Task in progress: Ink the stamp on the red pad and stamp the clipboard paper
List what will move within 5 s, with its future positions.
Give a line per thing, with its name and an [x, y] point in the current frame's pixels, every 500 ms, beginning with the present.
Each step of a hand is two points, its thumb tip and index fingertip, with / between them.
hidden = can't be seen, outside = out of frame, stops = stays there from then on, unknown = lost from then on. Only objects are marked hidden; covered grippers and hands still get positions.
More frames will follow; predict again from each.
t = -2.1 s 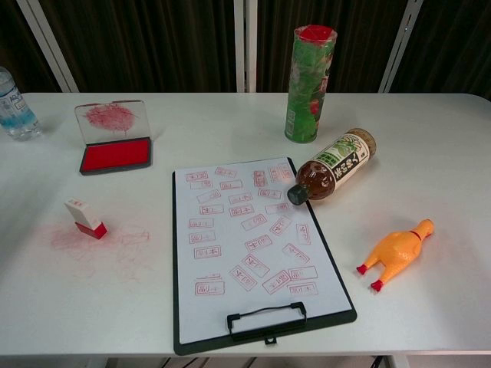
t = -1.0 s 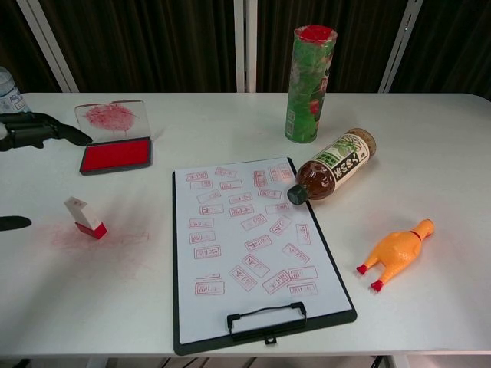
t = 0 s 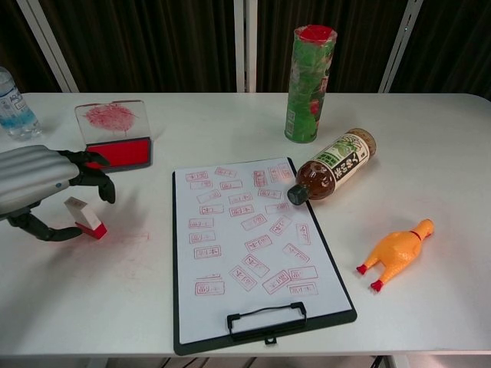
white and red stamp: [86, 219] [86, 219] [86, 219] [86, 218] [85, 217] [86, 206] [88, 170] [98, 137] [108, 143] [108, 144] [113, 143]
robot hand: [81, 231]/[112, 202] [81, 225]/[106, 203] [80, 222]/[99, 206] [81, 221]/[95, 207] [81, 221]/[88, 209] [83, 209]/[87, 197] [86, 172]/[90, 159] [98, 138]/[102, 126] [108, 142]/[112, 130] [110, 145]/[113, 134] [116, 144]/[119, 132]

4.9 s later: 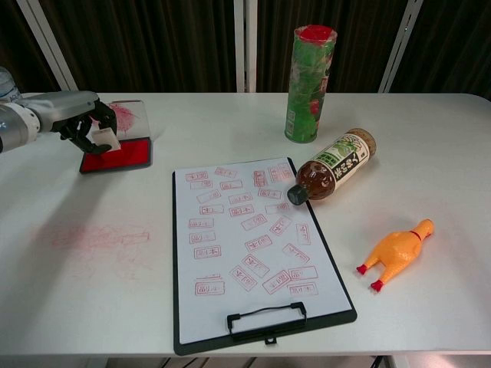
white and red stamp: [107, 145] [137, 133] [179, 161] [206, 191] [220, 203] [223, 210] [223, 214] [224, 217] [225, 218] [223, 194] [168, 166]
robot hand: [110, 146]/[114, 135] [137, 135]/[141, 122] [180, 163]/[184, 148] [208, 192]/[213, 177] [221, 205]/[226, 190] [226, 214]/[231, 198] [226, 219]/[233, 202] [227, 222]/[235, 205] [227, 225]/[236, 207] [227, 201]/[234, 181] [172, 172]/[176, 152]

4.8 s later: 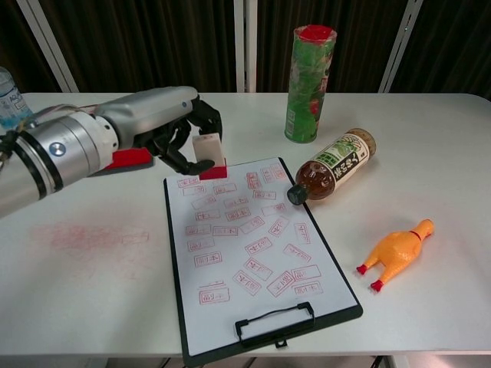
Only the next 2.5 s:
white and red stamp: [210, 156] [106, 180] [86, 201] [77, 214] stops
robot hand: [213, 163]/[219, 143] [109, 186]/[113, 166] [88, 206]/[93, 188] [80, 220]/[85, 202] [79, 228]/[92, 203] [56, 221]/[76, 181]

